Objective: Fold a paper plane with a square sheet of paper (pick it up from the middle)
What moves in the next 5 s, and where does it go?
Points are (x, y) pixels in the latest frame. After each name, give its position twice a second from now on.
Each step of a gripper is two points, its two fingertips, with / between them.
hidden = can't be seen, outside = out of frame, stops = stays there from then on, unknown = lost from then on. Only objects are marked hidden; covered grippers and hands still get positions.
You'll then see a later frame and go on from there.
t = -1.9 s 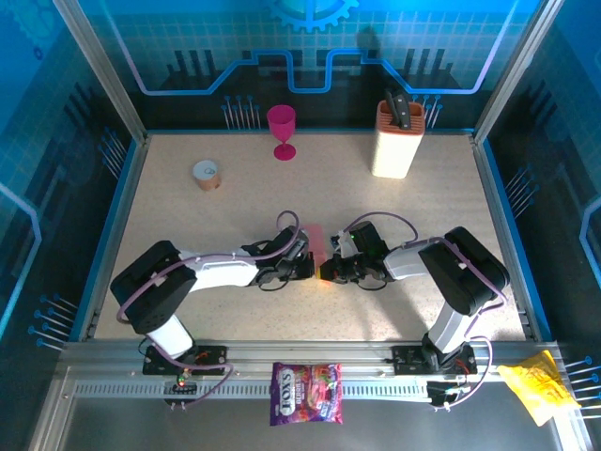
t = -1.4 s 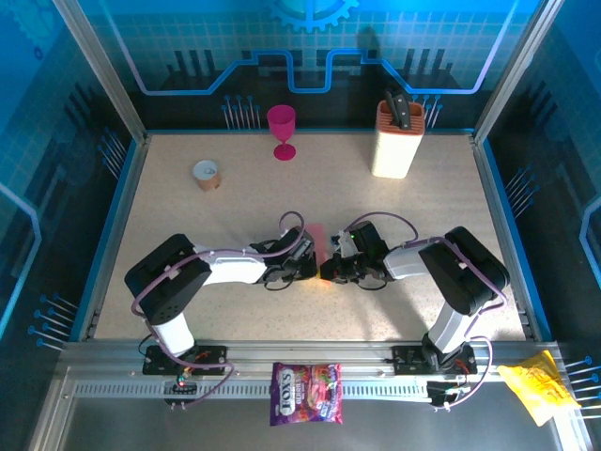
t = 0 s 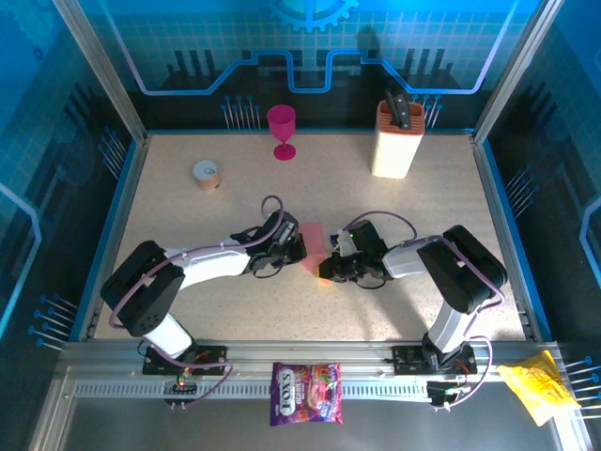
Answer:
pink folded paper: (309, 245) (309, 245) (309, 245) (309, 245) (310, 245) (300, 249) (291, 254) (290, 255) (294, 255) stops
robot's left gripper: (302, 251)/(302, 251) (309, 258)/(310, 258) (307, 259)/(308, 259) (308, 258)/(309, 258) (308, 256)/(309, 256) (301, 258)/(301, 258) (299, 265)/(300, 264) stops
robot's right gripper: (320, 279)/(320, 279) (320, 279)/(320, 279) (322, 278)/(322, 278) (329, 280)/(329, 280) (336, 287)/(337, 287) (354, 287)/(354, 287) (320, 271)/(320, 271) (312, 267)/(312, 267) (327, 269)/(327, 269) (352, 269)/(352, 269) (330, 261)/(330, 261)

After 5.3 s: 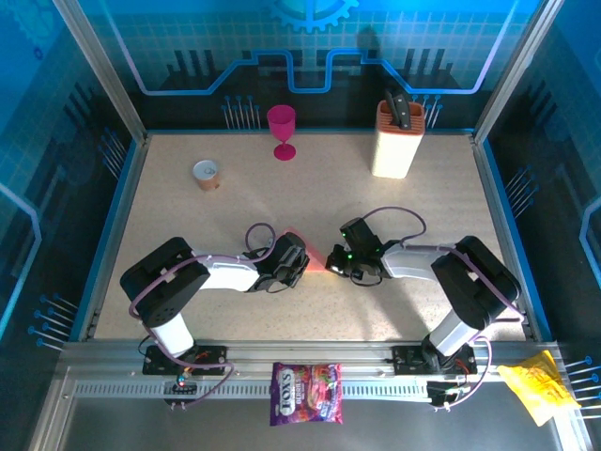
pink folded paper: (297, 254) (296, 255) (295, 254) (292, 256) (290, 257) (293, 256) (310, 255) (317, 256) (320, 256) (317, 254) (315, 253)
robot's left gripper: (304, 264)/(304, 264) (307, 267)/(308, 267) (319, 263)/(319, 262) (311, 266)/(312, 266) (298, 270)/(298, 270) (289, 273)/(289, 272) (278, 267)/(279, 266) (274, 252)/(274, 251) (286, 273)/(297, 264) (290, 273)/(301, 264) (293, 270)/(303, 261)
robot's right gripper: (329, 267)/(329, 267) (330, 267)/(330, 267) (330, 267)/(330, 267) (329, 267)/(329, 267) (328, 267)/(328, 267) (328, 267)/(328, 267) (344, 271)/(344, 271) (347, 258)/(347, 258) (354, 264)/(357, 265) (346, 277)/(347, 277) (340, 268)/(342, 268)

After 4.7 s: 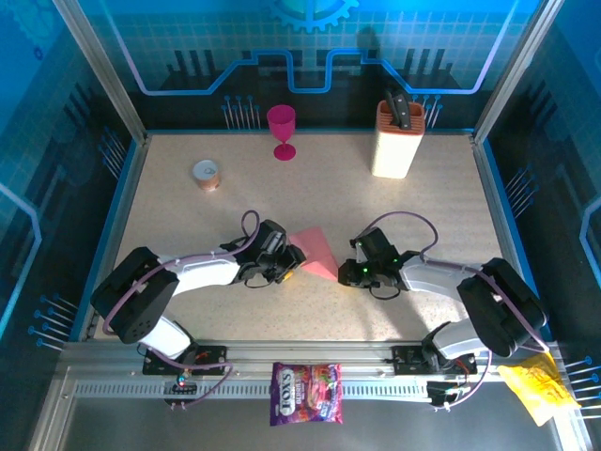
robot's left gripper: (292, 271)/(303, 261) (294, 268)/(305, 259) (295, 268)/(305, 259) (299, 264)/(309, 255) (292, 266)/(302, 257) (294, 262)/(304, 253) stops
robot's right gripper: (340, 278)/(345, 278) (339, 266)/(339, 266) (334, 269)/(334, 269) (330, 267)/(331, 267) (329, 267)/(329, 267) (329, 267)/(329, 267) (328, 266)/(329, 266) (328, 266)/(329, 266) (328, 266)/(328, 266) (327, 266)/(328, 266) (324, 260)/(324, 260)

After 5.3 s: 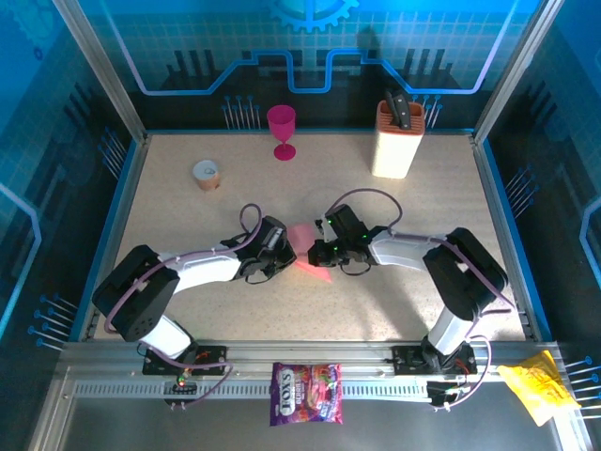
pink folded paper: (301, 251) (299, 254) (297, 258) stops
robot's left gripper: (292, 258)/(292, 258) (291, 259)/(291, 258) (286, 266)/(287, 266) (283, 266)/(284, 266) (281, 267)/(281, 267) (282, 265)/(282, 265) (282, 265)/(282, 265) (282, 265)/(282, 265) (283, 266)/(283, 265) (280, 267)/(284, 263) (271, 261)/(271, 260)
robot's right gripper: (310, 260)/(310, 260) (305, 264)/(305, 264) (310, 261)/(314, 261) (302, 281)/(313, 274) (297, 278)/(308, 270) (304, 285)/(315, 277) (305, 282)/(313, 277) (307, 281)/(311, 278) (310, 279)/(310, 279) stops

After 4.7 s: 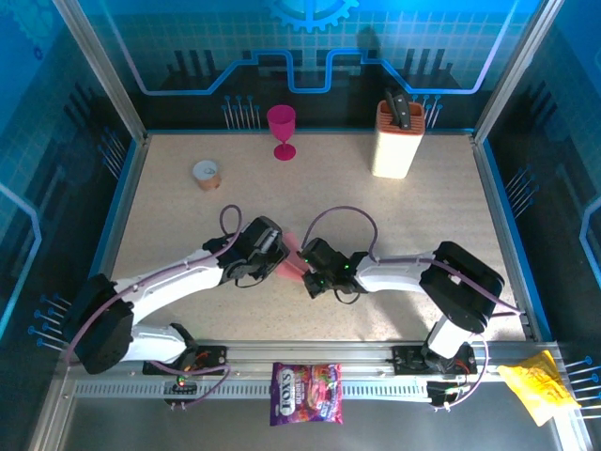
robot's left gripper: (273, 263)/(283, 253) (271, 265)/(272, 265) (283, 264)/(284, 264) (286, 266)/(286, 266) (289, 264)/(289, 264) stops

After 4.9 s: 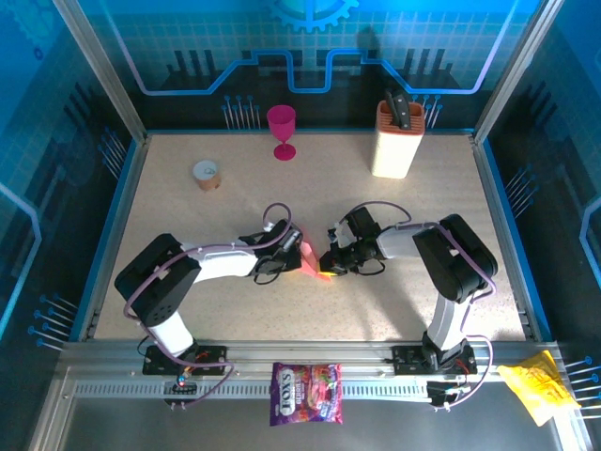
robot's left gripper: (292, 261)/(292, 261) (295, 259)/(295, 258) (309, 261)/(310, 261) (313, 260)/(314, 260) (309, 252)/(310, 252) (306, 249)/(307, 249) stops
robot's right gripper: (319, 272)/(319, 272) (319, 272)/(319, 272) (319, 272)/(319, 272) (319, 272)/(319, 272) (319, 272)/(319, 272) (319, 272)/(319, 272) (316, 269)/(320, 271) (326, 260)/(331, 261) (320, 269)/(327, 268) (322, 271)/(324, 271) (322, 273)/(324, 273)

